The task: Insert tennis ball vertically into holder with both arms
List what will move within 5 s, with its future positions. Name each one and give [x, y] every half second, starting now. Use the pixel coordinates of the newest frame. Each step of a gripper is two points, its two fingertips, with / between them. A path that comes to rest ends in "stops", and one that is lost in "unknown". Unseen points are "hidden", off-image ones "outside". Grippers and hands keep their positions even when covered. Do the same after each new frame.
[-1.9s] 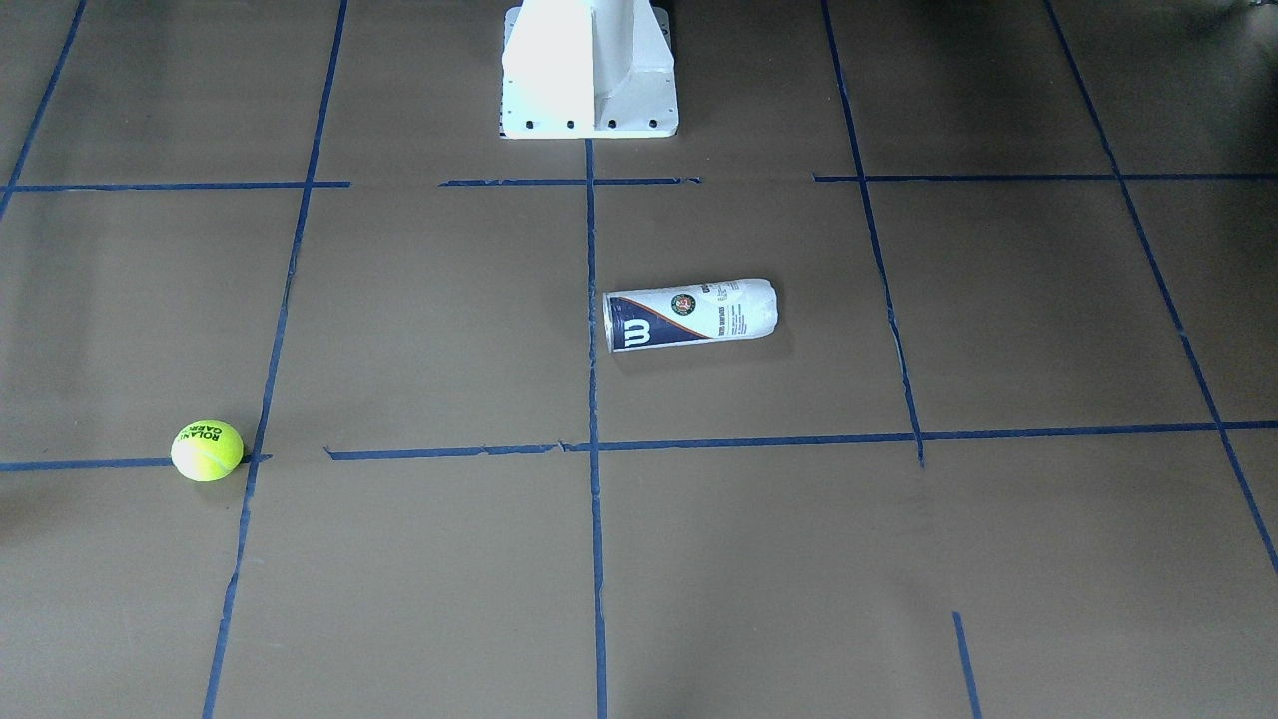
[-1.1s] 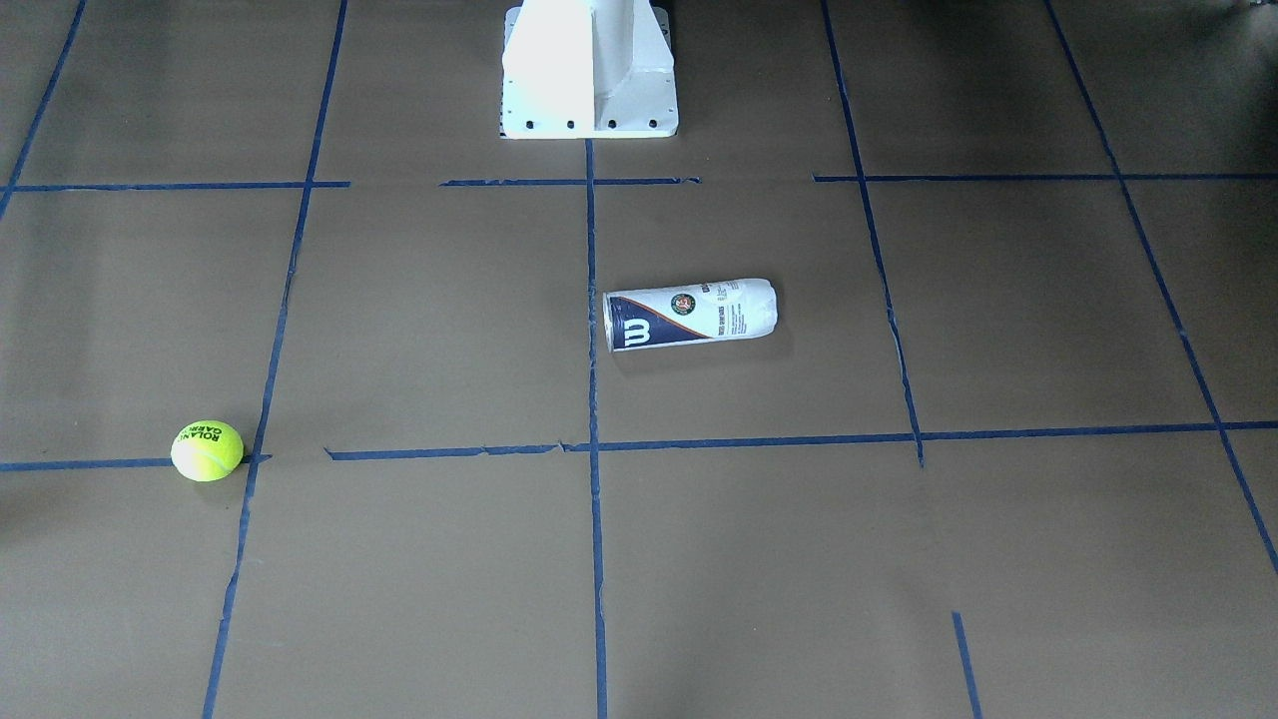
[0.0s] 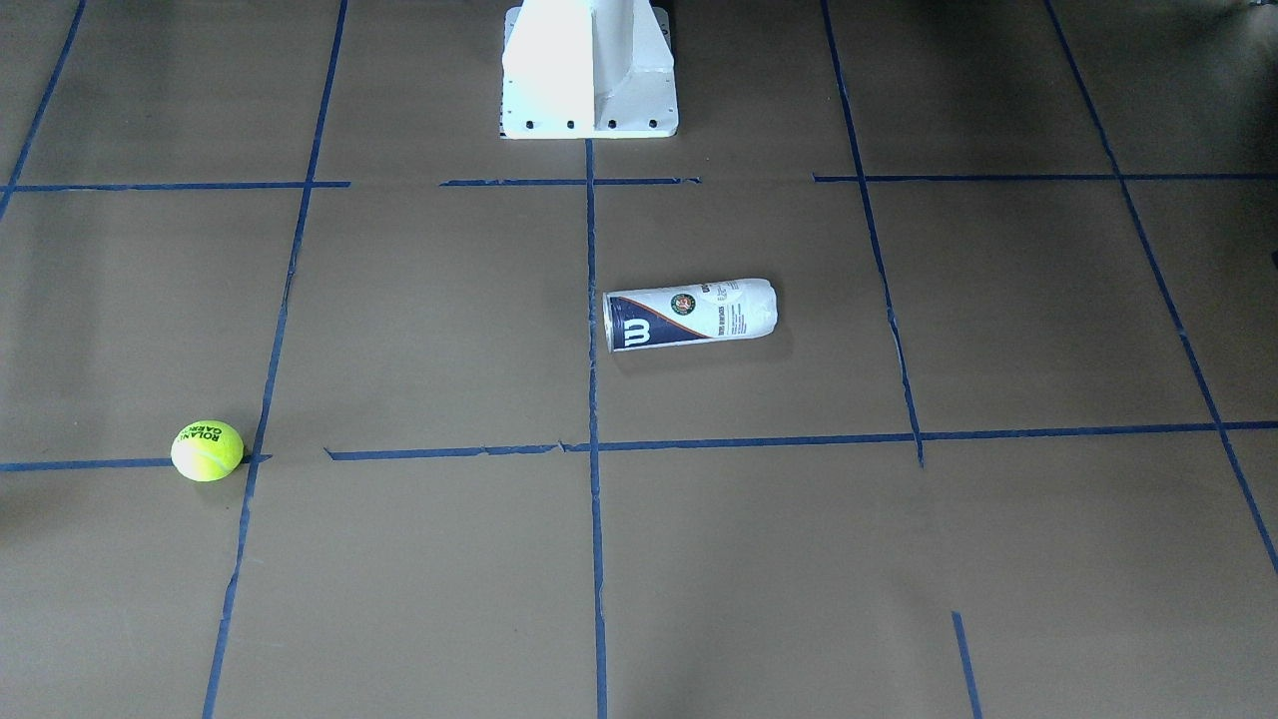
robot's left gripper: outside outside/[1256, 263] [1200, 299]/[1124, 275] [1042, 322]/[971, 278] [879, 325]/[817, 271] [753, 316]/[705, 258] [675, 327]/[646, 265] [640, 341]/[617, 280] [623, 344]/[608, 284] [626, 335]/[618, 278] [631, 336]/[624, 281]

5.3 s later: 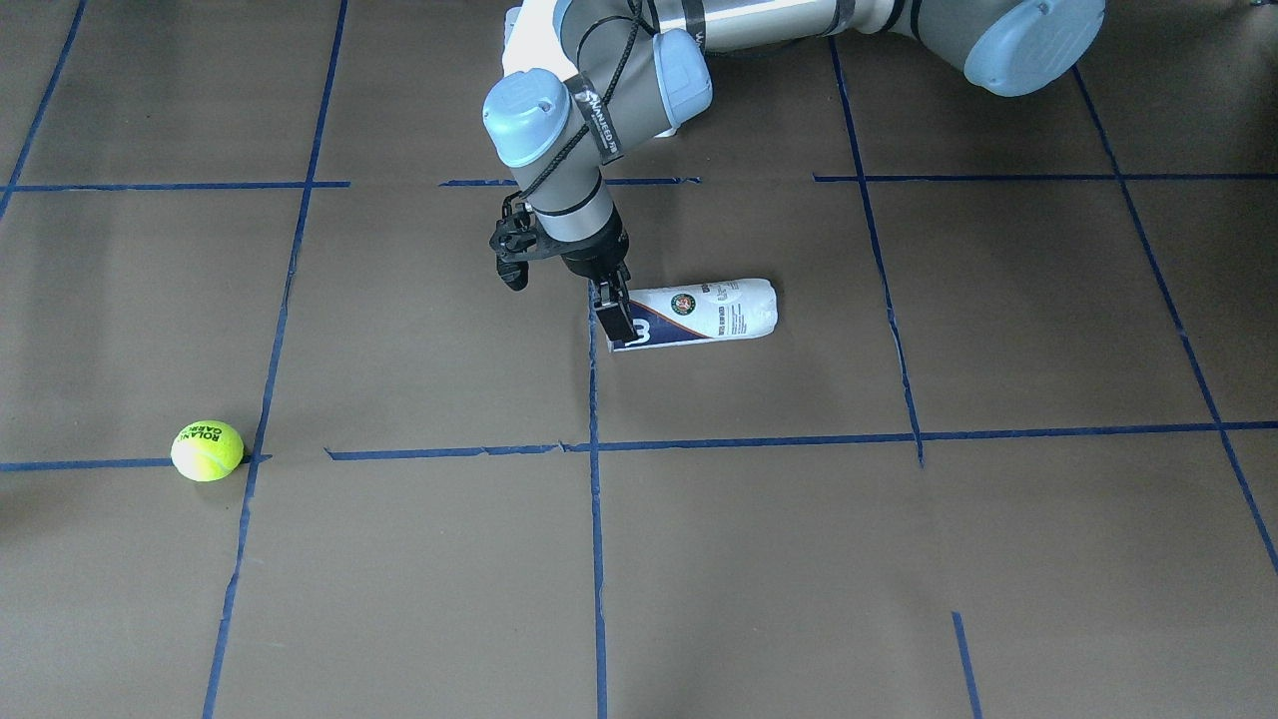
Wilson tennis ball can: [691, 314] [690, 311] [682, 309] [671, 308] [659, 308] [637, 312] [611, 318] [598, 312] [591, 300] [584, 289] [586, 288]
robot's left gripper: [632, 340]/[624, 284] [633, 343]/[626, 288] [634, 350]/[628, 297] [640, 355]/[636, 315] [613, 342]/[608, 310] [568, 354]/[550, 322] [583, 356]/[551, 320] [603, 335]/[570, 297] [590, 314]/[556, 274] stops
robot's right gripper: outside outside outside outside outside outside outside outside [98, 344]/[1, 368] [185, 418]/[99, 429] [226, 439]/[143, 447]

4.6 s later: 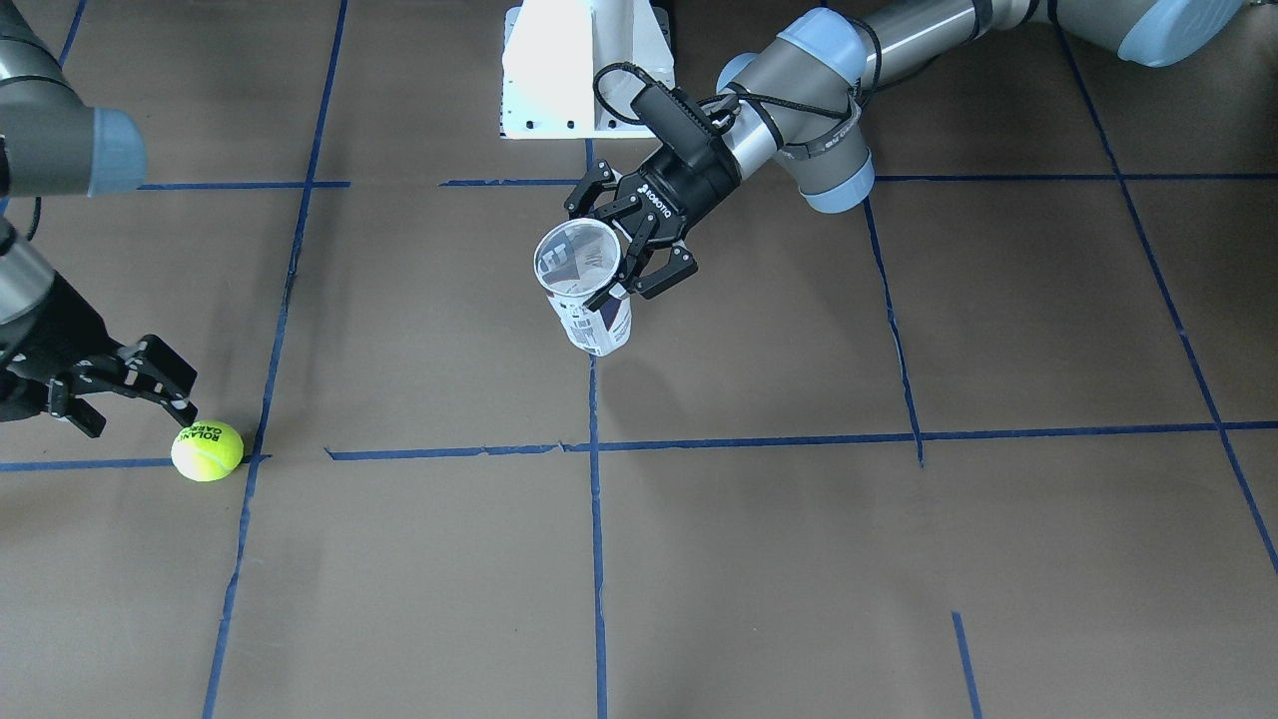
yellow tennis ball: [208, 451] [208, 451] [208, 451] [208, 451] [208, 451] [209, 451] [225, 448] [280, 405] [409, 286] [538, 167] [565, 169]
robot's right gripper: [191, 422]/[105, 433] [229, 439]/[147, 447] [245, 437]/[165, 446] [249, 439]/[169, 448] [246, 446]/[164, 456] [254, 444]/[173, 455] [249, 451]/[189, 459] [312, 406]/[251, 420] [440, 253]/[378, 272] [581, 146]/[521, 171] [645, 171]/[585, 189]

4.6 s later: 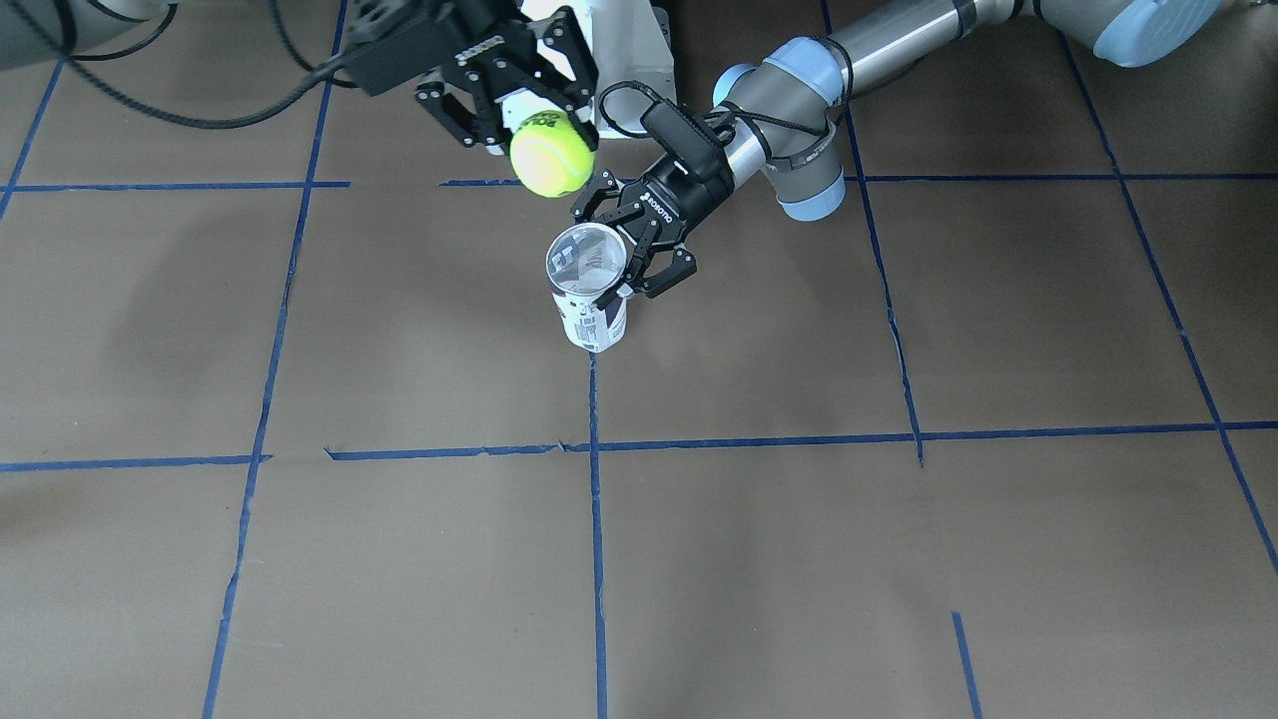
Wilson tennis ball can: [589, 288] [594, 285] [599, 283] [603, 281] [600, 277] [597, 274] [595, 270] [594, 266] [593, 262] stops
yellow tennis ball: [553, 154] [567, 171] [580, 188] [591, 204] [593, 216] [594, 228] [594, 246] [592, 272] [589, 298] stops
robot's left gripper: [592, 308]/[558, 271] [599, 307]/[561, 266] [610, 304]/[572, 263] [609, 300]/[567, 253] [607, 297]/[565, 250] [603, 292]/[562, 245] [602, 289]/[560, 242] [606, 287]/[562, 239] [602, 280]/[558, 232] [595, 272]/[553, 225] [592, 270]/[550, 223]
robot's right gripper: [593, 145]/[533, 169] [647, 174]/[586, 192] [635, 193]/[575, 207] [632, 198]/[572, 211] [632, 207]/[572, 218] [634, 217]/[573, 227] [644, 207]/[559, 221] [578, 224]/[489, 237] [366, 328]/[263, 344] [246, 375]/[137, 398] [89, 453]/outside

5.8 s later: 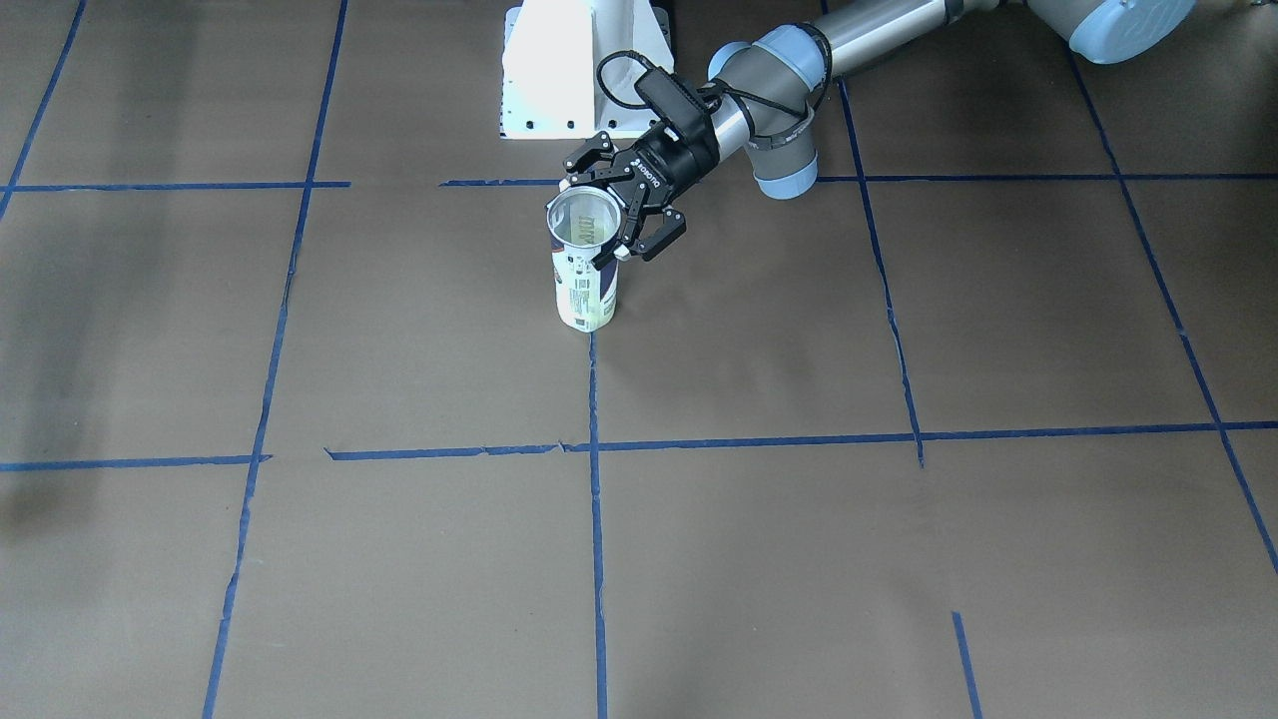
yellow tennis ball: hidden hidden hidden hidden hidden hidden hidden [293, 295] [433, 247] [573, 199] [586, 221]
robot's right gripper: outside outside outside outside outside outside [46, 481]/outside [413, 237]/[349, 248] [596, 169]/[534, 178] [630, 191]/[569, 198] [630, 198]/[565, 204]

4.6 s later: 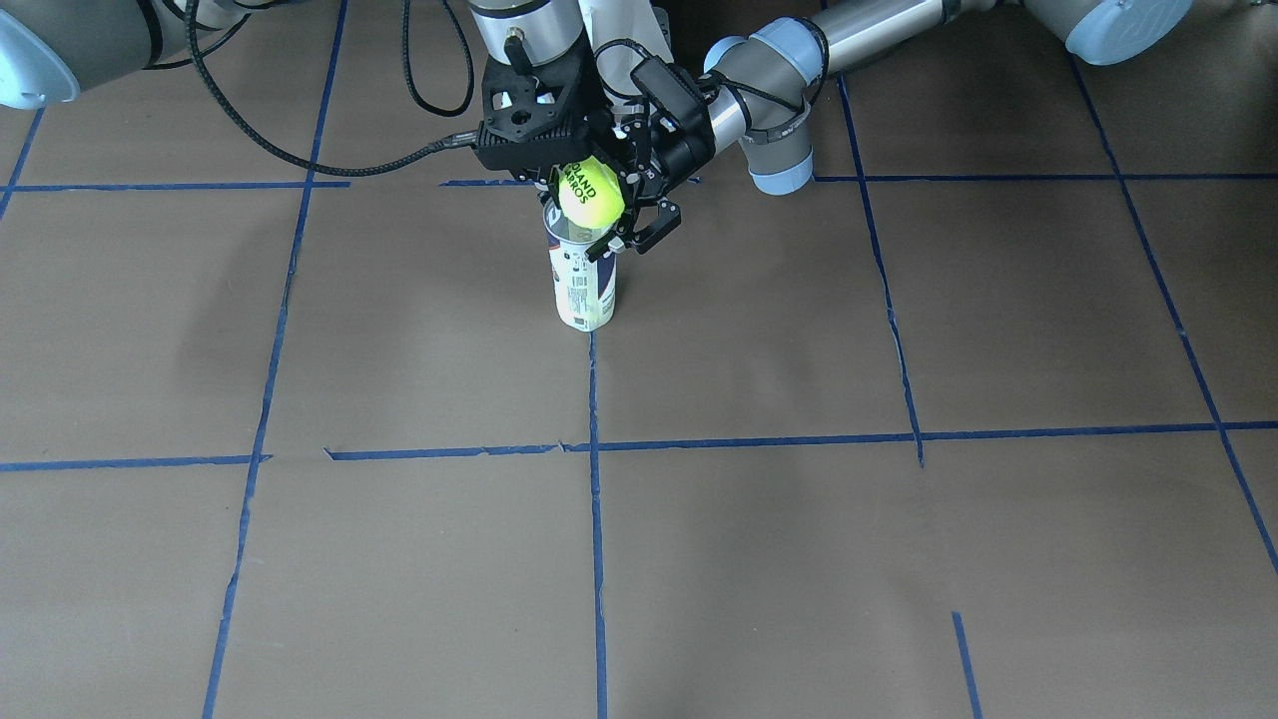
yellow tennis ball: [589, 194] [586, 225] [583, 256] [583, 263] stops
robot's left gripper: [583, 259]/[540, 208] [584, 258]/[540, 207] [583, 258]/[539, 207] [591, 246]/[540, 189] [590, 209]/[533, 147] [643, 235]/[574, 178] [746, 320]/[665, 278] [843, 384]/[757, 352] [1011, 430]/[925, 399] [1209, 430]/[1125, 407] outside
robot's right gripper: [630, 194]/[570, 200] [630, 197]/[564, 203] [624, 184]/[540, 192] [582, 197]/[493, 207] [488, 236]/[392, 248] [306, 328]/[200, 343] [167, 394]/[55, 411] [23, 422]/outside outside outside outside

